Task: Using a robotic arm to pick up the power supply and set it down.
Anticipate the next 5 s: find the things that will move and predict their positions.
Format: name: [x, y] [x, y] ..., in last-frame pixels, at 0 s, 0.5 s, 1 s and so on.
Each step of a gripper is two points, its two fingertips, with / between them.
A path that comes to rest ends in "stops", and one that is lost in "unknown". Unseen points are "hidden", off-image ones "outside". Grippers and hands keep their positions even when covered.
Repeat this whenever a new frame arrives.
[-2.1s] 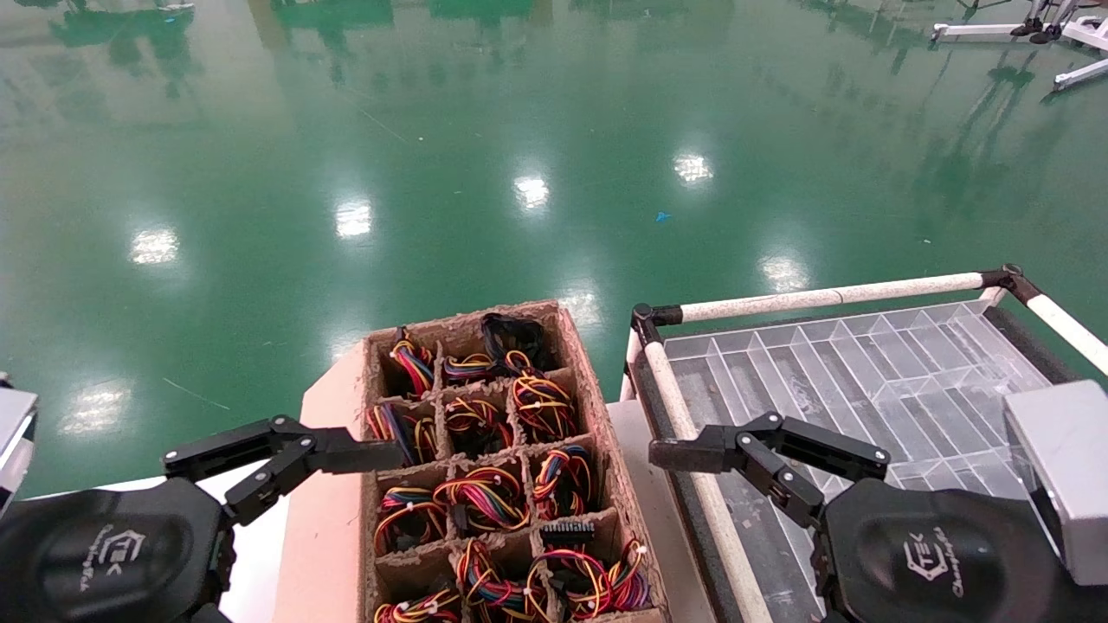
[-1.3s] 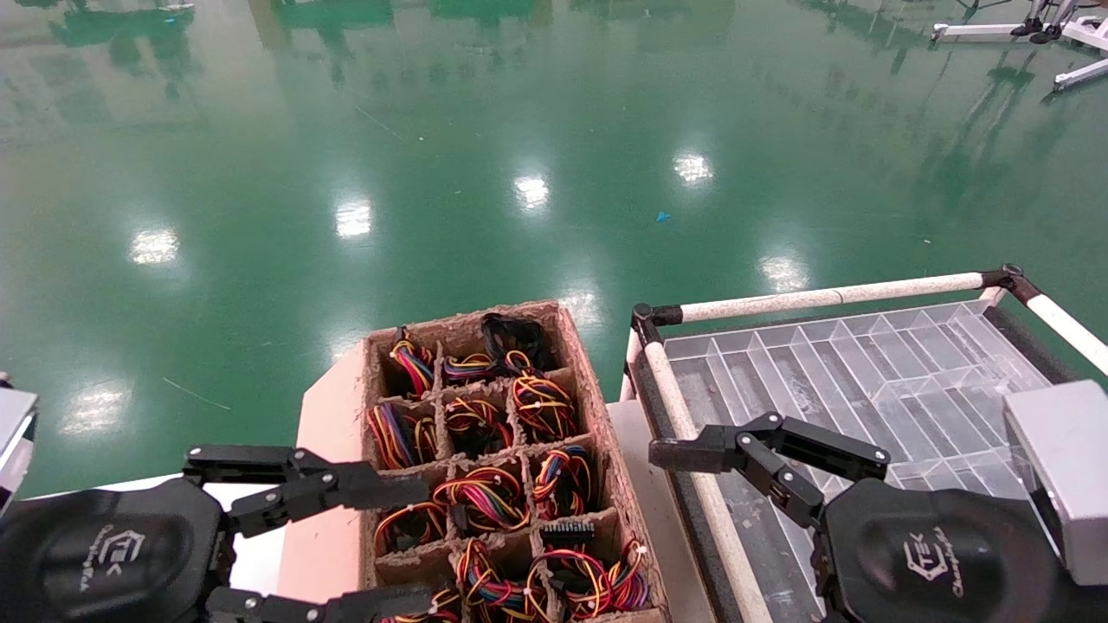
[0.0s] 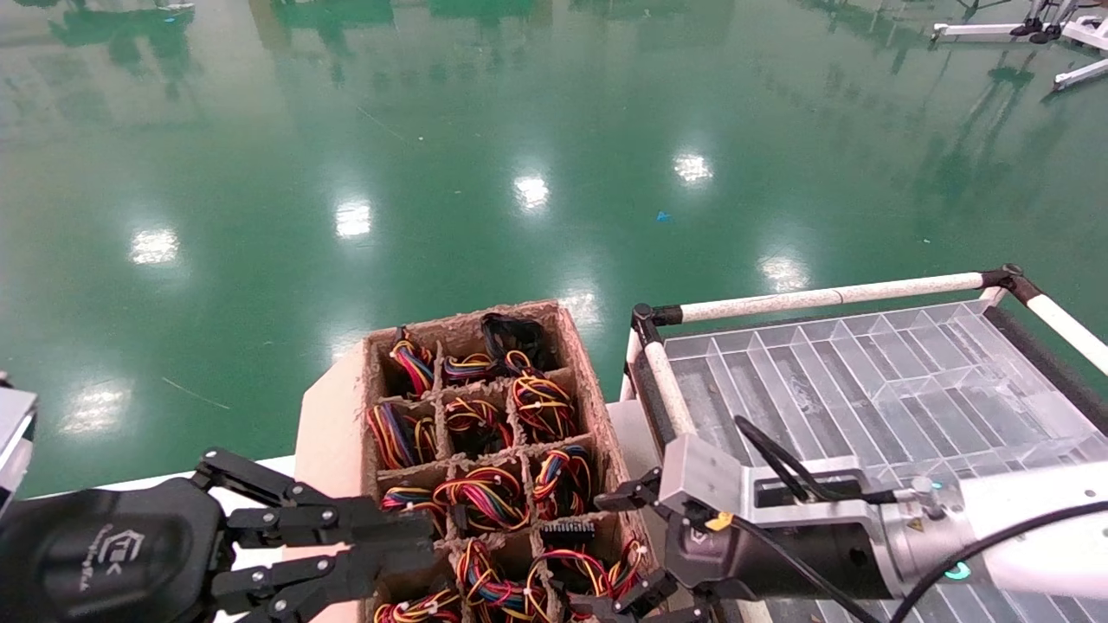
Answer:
robot's left gripper: [430, 544]/[430, 529] [427, 569]/[427, 507] [410, 621]/[412, 471] outside/[399, 456] stops
robot's right gripper: [594, 608]/[607, 523] [592, 597]/[601, 540] [600, 584]/[603, 563] [595, 545]/[596, 540] [585, 484]/[586, 479] [615, 559]/[616, 554] [625, 590]/[627, 577] [618, 600]/[624, 558] [620, 605]/[626, 551] [621, 597]/[622, 565] [616, 572]/[616, 562]

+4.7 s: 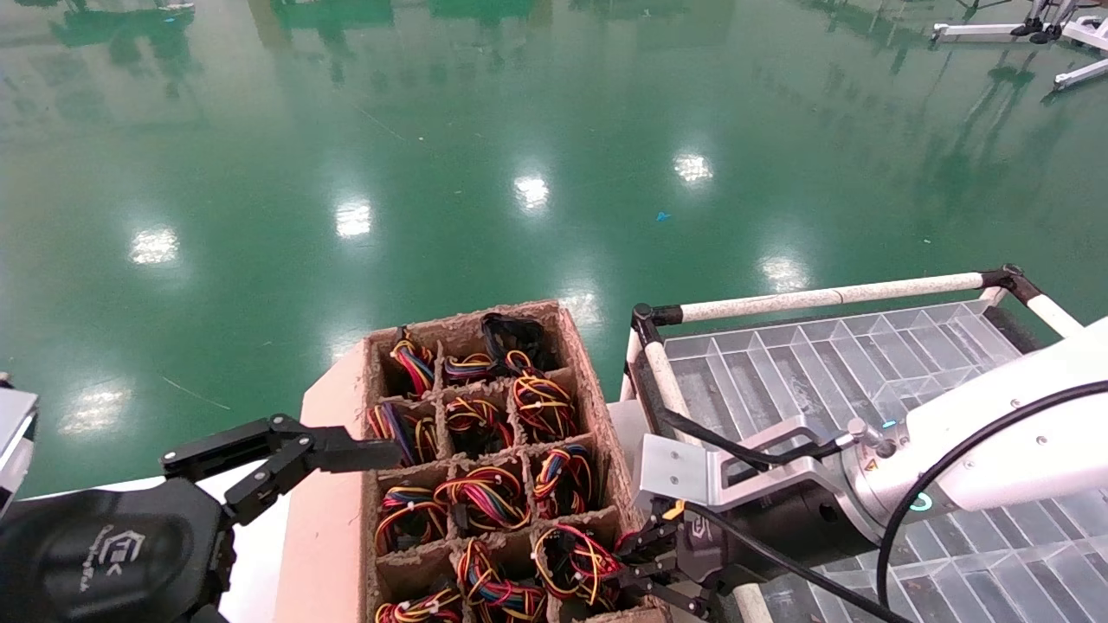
gray power supply with colored cables: [589, 588] [585, 578] [591, 377] [615, 218] [717, 327] [710, 326] [703, 325] [696, 324] [704, 331] [708, 337] [702, 347]
robot's right gripper: [620, 590]/[621, 569] [607, 545]/[608, 537] [600, 343]/[601, 336] [653, 183]/[655, 176] [714, 242]/[714, 236] [714, 258]/[714, 253] [723, 246]/[724, 242] [715, 264]/[717, 260] [727, 277]/[728, 273] [730, 283]/[732, 276] [728, 287]/[734, 262]

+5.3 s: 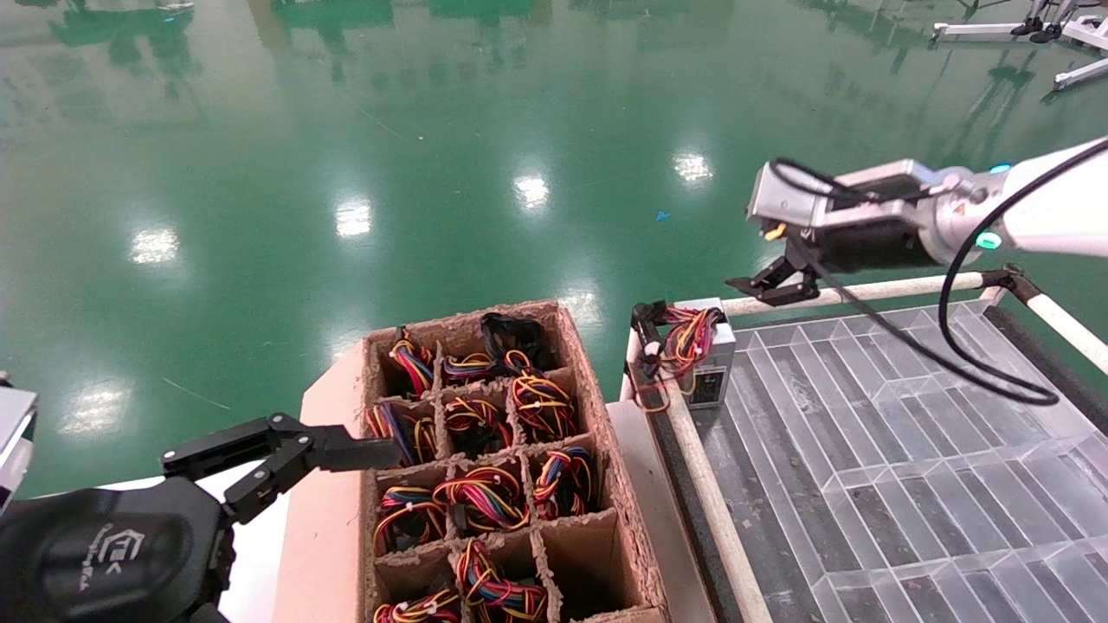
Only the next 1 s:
robot's right gripper: [728, 283]/[738, 240] [697, 293]/[719, 233] [668, 313]/[698, 250]

